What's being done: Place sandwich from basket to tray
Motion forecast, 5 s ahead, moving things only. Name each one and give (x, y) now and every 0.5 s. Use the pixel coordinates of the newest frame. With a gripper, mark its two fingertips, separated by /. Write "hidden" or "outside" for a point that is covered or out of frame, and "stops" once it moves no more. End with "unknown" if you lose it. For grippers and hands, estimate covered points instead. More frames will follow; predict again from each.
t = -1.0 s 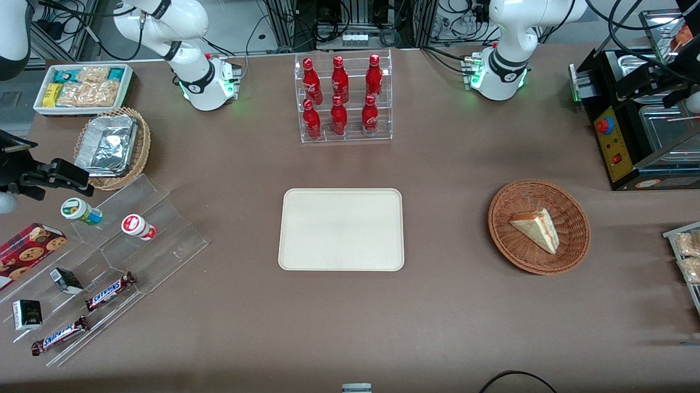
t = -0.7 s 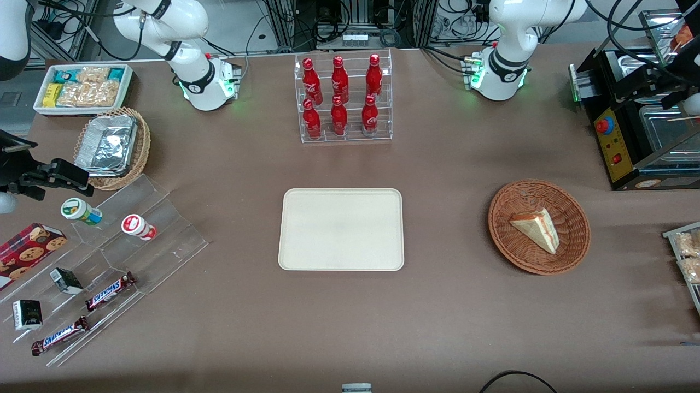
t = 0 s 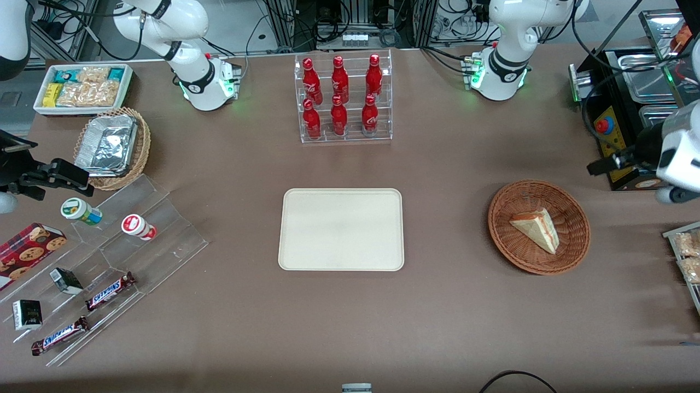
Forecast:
triangular sandwich: (537, 229) (537, 229) (537, 229) (537, 229) (537, 229) (537, 225) (537, 217) (518, 212) (479, 210) (439, 209) (403, 210)
gripper: (591, 170)/(629, 155) (572, 209)/(596, 183) (548, 224)/(564, 197) (537, 225)/(552, 201) (534, 229)/(548, 205) (534, 228)/(542, 214) (539, 218)/(542, 213) (523, 194)/(527, 189) (478, 184)/(483, 181) (433, 188)/(439, 186) (397, 191)/(402, 189)

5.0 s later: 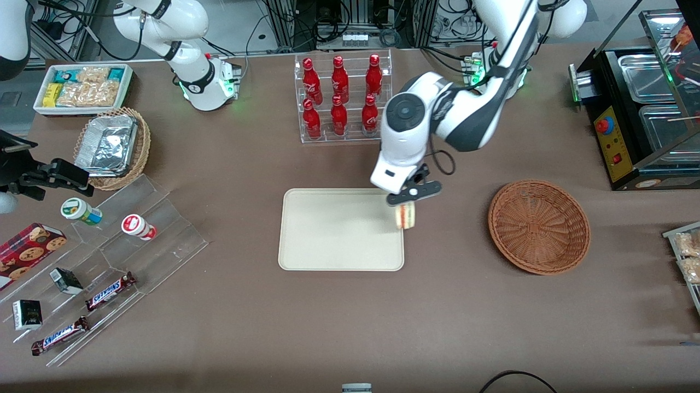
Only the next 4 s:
triangular sandwich: (405, 210) (382, 217) (380, 225) stops
gripper: (400, 190)/(405, 189) (377, 203)/(382, 202) (379, 213)/(383, 212) (373, 215)/(378, 215) (363, 217)/(386, 213) (366, 209)/(396, 202) (395, 194)/(428, 179) (446, 187)/(480, 166) (523, 170)/(561, 152)

